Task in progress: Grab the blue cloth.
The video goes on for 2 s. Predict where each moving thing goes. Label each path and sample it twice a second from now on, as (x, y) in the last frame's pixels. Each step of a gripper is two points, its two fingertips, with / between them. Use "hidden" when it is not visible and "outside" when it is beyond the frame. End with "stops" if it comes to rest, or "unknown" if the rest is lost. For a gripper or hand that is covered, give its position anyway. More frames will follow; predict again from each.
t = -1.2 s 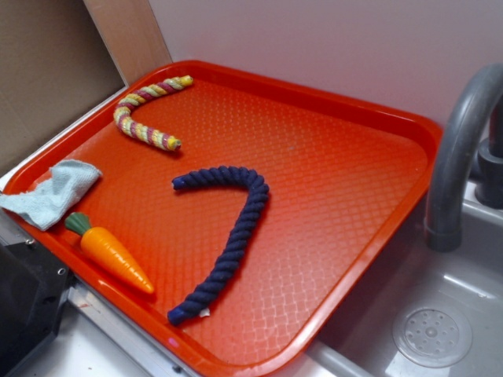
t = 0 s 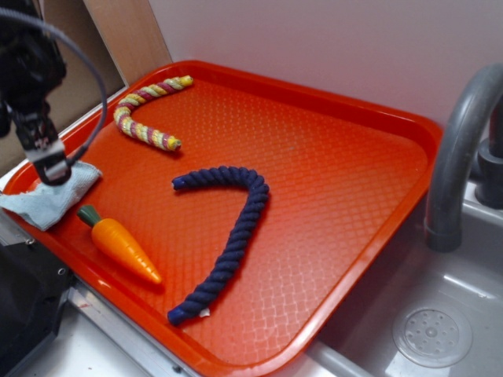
light blue cloth: (53, 194) (53, 197) (53, 198) (47, 176) (59, 108)
orange toy carrot: (120, 246) (118, 254) stops
black robot gripper: (57, 181)/(2, 136) (63, 227)/(19, 180) (62, 232)/(33, 194) (58, 199)/(38, 170) (73, 113)/(56, 94)

